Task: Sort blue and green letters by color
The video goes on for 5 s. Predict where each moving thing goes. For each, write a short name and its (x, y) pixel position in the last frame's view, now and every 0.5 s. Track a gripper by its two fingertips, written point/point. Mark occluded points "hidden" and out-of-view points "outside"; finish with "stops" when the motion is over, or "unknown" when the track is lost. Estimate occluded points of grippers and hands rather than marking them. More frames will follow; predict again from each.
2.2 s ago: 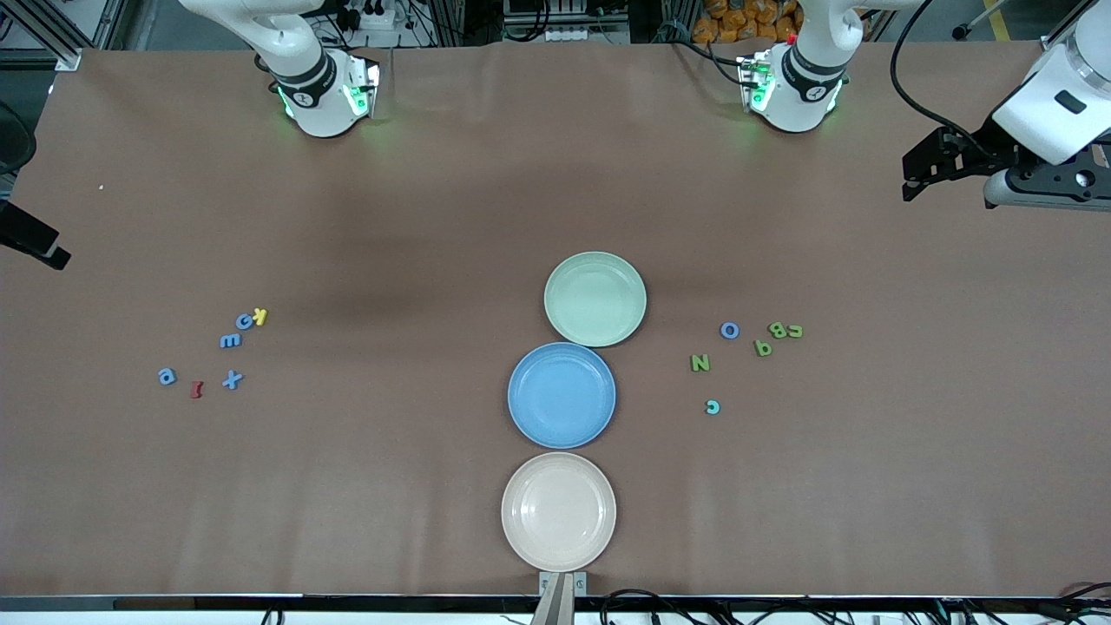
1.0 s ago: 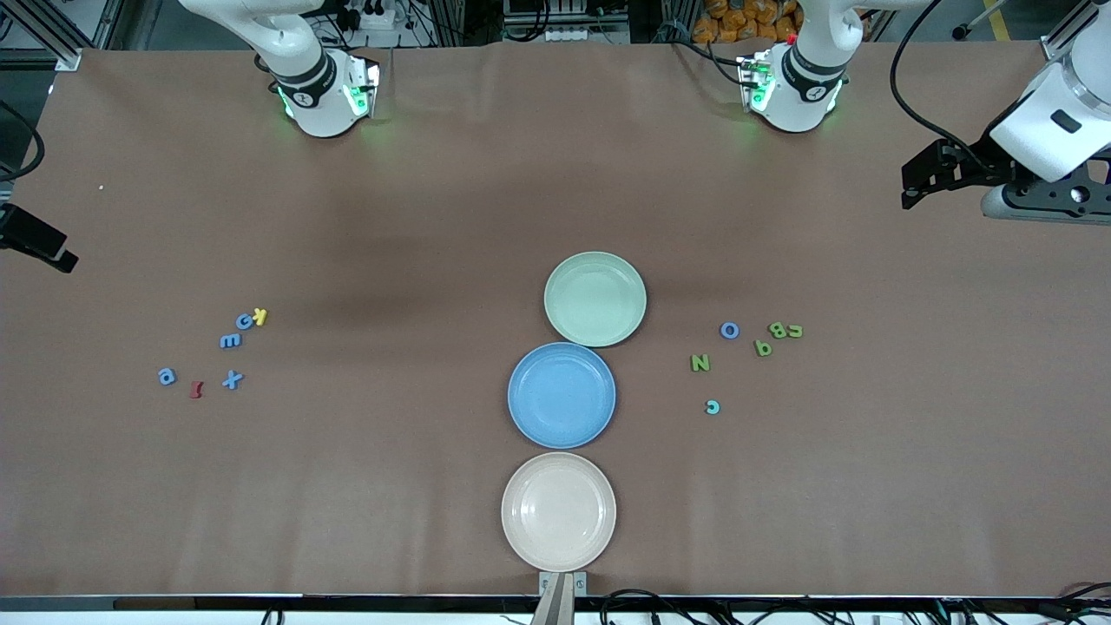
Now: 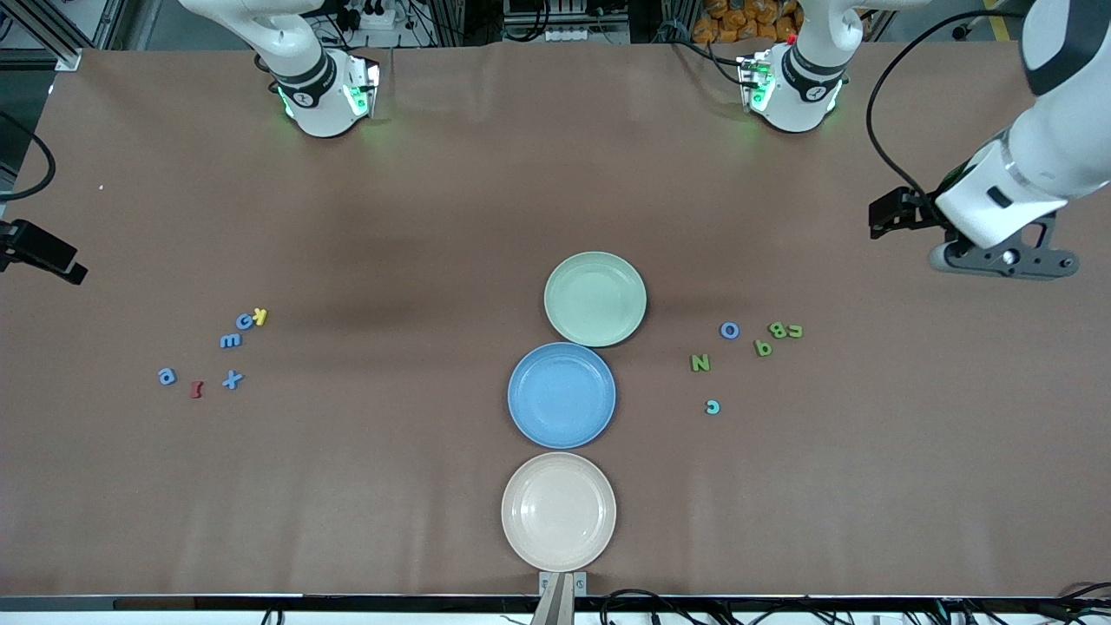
robot's left gripper: (875, 234)/(943, 240) (859, 258)/(923, 264) (846, 273)/(908, 278) (844, 274)/(905, 280) (853, 275)/(916, 281) (889, 254)/(959, 259) (912, 233)/(987, 238) (923, 234)/(999, 238) (878, 263)/(945, 265) (818, 319)/(874, 318) (778, 342)/(827, 335)
robot's right gripper: (11, 266)/(80, 277) (25, 278)/(93, 289) (80, 313)/(140, 324) (132, 344)/(183, 357) (142, 347)/(192, 360) (139, 347)/(189, 360) (94, 323)/(151, 336) (51, 294)/(113, 308) (51, 292)/(114, 306) (68, 310)/(128, 324) (131, 342)/(182, 355)

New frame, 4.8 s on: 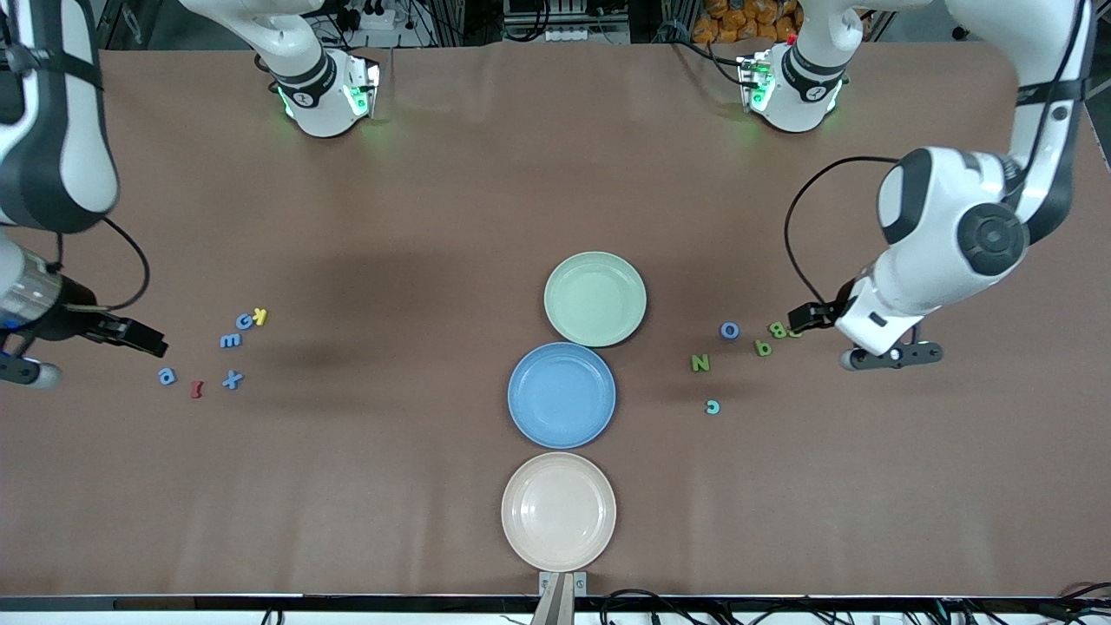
green letter P: (762, 347) (762, 347) (762, 347) (762, 347) (762, 347) (762, 348) (764, 350) (764, 351) (749, 347) (727, 342) (687, 330)
robot's left gripper: (798, 329)/(850, 324) (767, 348)/(812, 340) (742, 360)/(783, 350) (743, 360)/(784, 350) (741, 354)/(781, 344) (732, 346)/(770, 331) (742, 354)/(779, 337) (743, 355)/(780, 339) (752, 354)/(764, 349) (751, 359)/(763, 354) (680, 329)/(693, 324)
robot's right gripper: (105, 336)/(160, 349) (167, 349)/(212, 363) (201, 365)/(241, 380) (216, 371)/(254, 387) (214, 371)/(250, 388) (224, 375)/(249, 387) (231, 380)/(242, 386) (268, 404)/(281, 407) (356, 410)/(369, 410) (459, 397)/(473, 394) (537, 381)/(551, 378)

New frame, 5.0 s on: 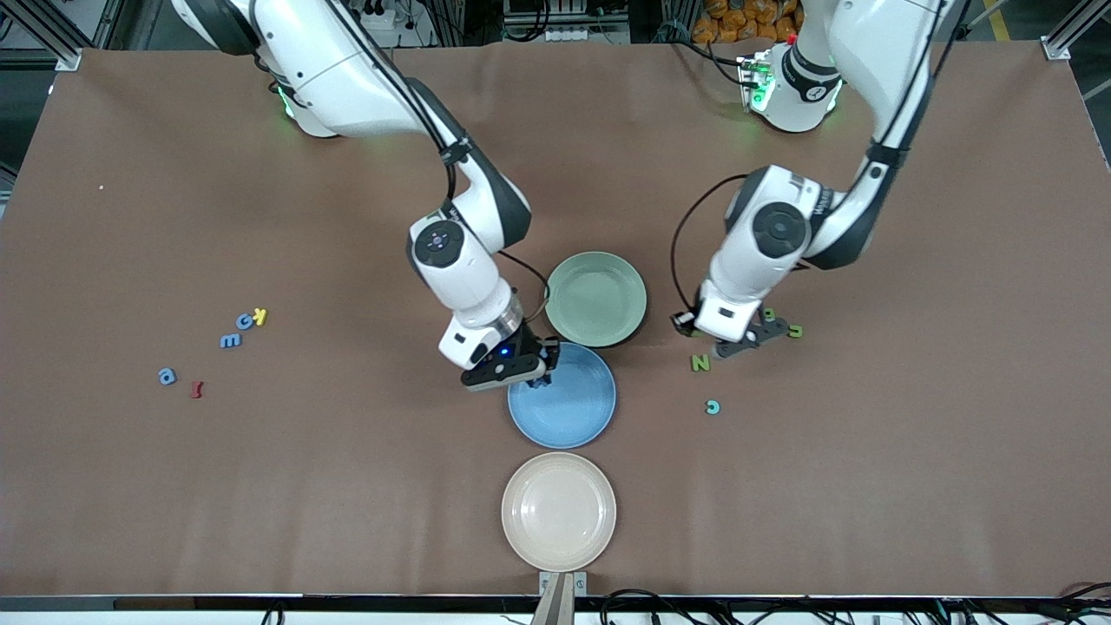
green letter P: (693, 332) (644, 312) hidden (606, 312) stops
robot's left gripper: (685, 332)/(698, 326) (616, 306)/(628, 301) (598, 314)/(622, 302) (627, 343)/(665, 323) (673, 355)/(715, 338) (728, 342)/(772, 333) (750, 330)/(796, 329) (778, 324)/(823, 330) (778, 324)/(821, 332) (777, 330)/(822, 338) (782, 332)/(814, 338)
robot's right gripper: (534, 383)/(548, 379) (518, 384)/(559, 377) (432, 411)/(480, 404) (306, 428)/(356, 418) (200, 408)/(252, 402) (154, 372)/(203, 375) (169, 353)/(204, 377) (185, 343)/(210, 374) (200, 329)/(221, 360) (209, 327)/(229, 358) (215, 328)/(233, 355)

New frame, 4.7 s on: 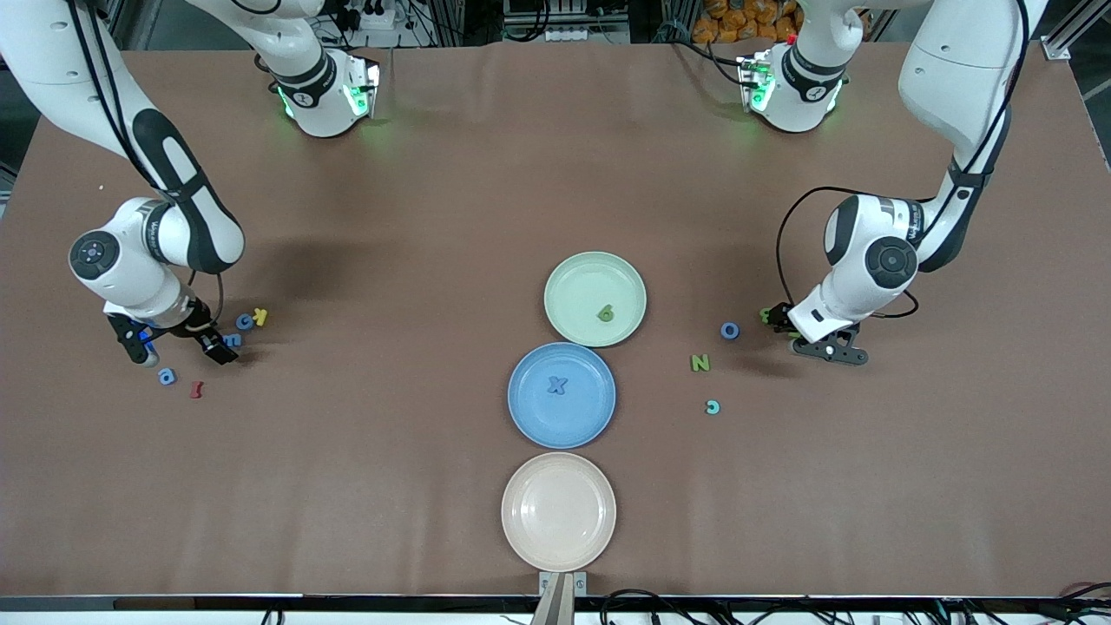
blue letter m: (229, 340) (231, 340) (232, 340) (233, 340) (234, 339) (235, 339) (253, 349) (277, 363) (346, 373) (438, 379) (514, 377)
green letter u: (795, 332) hidden hidden hidden hidden (634, 304) stops
robot's left gripper: (777, 330)/(822, 338) (789, 336)/(810, 340) (793, 338)/(806, 340) (761, 343)/(775, 343) (699, 329)/(712, 327) (652, 306)/(665, 303) (610, 303)/(627, 297) (629, 328)/(672, 314) (668, 369)/(712, 357) (669, 377)/(712, 367) (679, 370)/(723, 362)
robot's right gripper: (212, 327)/(232, 357) (215, 328)/(233, 355) (218, 328)/(236, 357) (219, 329)/(236, 357) (223, 329)/(240, 354) (230, 337)/(237, 348) (239, 339)/(246, 348) (270, 357)/(279, 365) (342, 367)/(354, 373) (435, 372)/(448, 375) (502, 377)/(516, 377)

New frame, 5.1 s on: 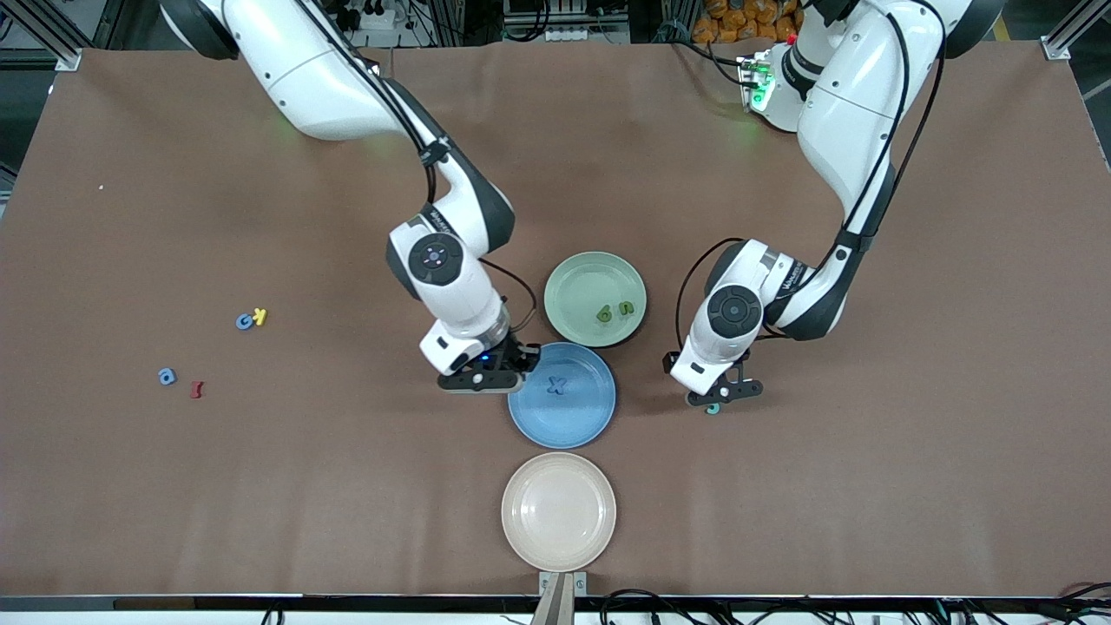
blue letter m: (523, 377) (530, 383) (538, 389) (545, 396) stops
robot's left gripper: (678, 369)/(722, 361) (674, 364)/(718, 356) (677, 362)/(719, 356) (688, 361)/(705, 359) (678, 360)/(694, 358) (630, 337)/(646, 334) (592, 310)/(609, 306) (596, 311)/(641, 302) (653, 325)/(698, 318) (692, 313)/(737, 310) (737, 316)/(782, 317)
robot's right gripper: (509, 376)/(523, 376) (526, 378)/(559, 375) (467, 388)/(515, 386) (362, 399)/(410, 404) (248, 377)/(292, 394) (190, 340)/(225, 367) (215, 327)/(238, 360) (213, 313)/(233, 346) (220, 305)/(238, 338) (224, 302)/(243, 335) (229, 301)/(247, 333)

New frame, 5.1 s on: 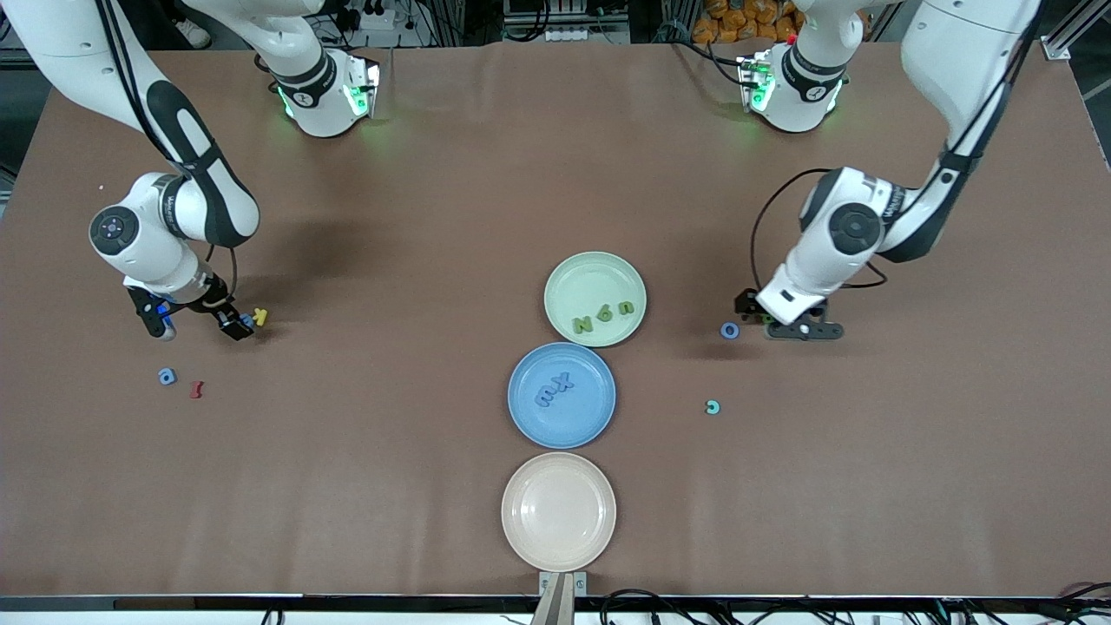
blue letter G: (247, 321) (244, 324) (241, 326) (241, 335) (283, 355) (394, 370) (488, 374) (532, 372) stops
green letter B: (767, 316) (767, 316) (767, 316) (767, 316) (767, 316) (766, 325) (738, 330) (664, 318) (616, 306) stops
robot's left gripper: (745, 317)/(790, 318) (764, 319)/(808, 320) (758, 319)/(802, 320) (755, 318)/(798, 320) (762, 320)/(783, 321) (766, 323)/(778, 323) (745, 337)/(757, 337) (658, 326)/(670, 324) (609, 304)/(623, 301) (647, 341)/(690, 327) (726, 376)/(772, 357)
robot's right gripper: (229, 302)/(247, 332) (239, 314)/(246, 327) (242, 318)/(249, 329) (229, 331)/(238, 343) (277, 350)/(289, 361) (380, 374)/(395, 381) (466, 380)/(483, 383) (524, 376)/(542, 376) (507, 376)/(553, 378) (435, 393)/(484, 394) (296, 403)/(347, 393)

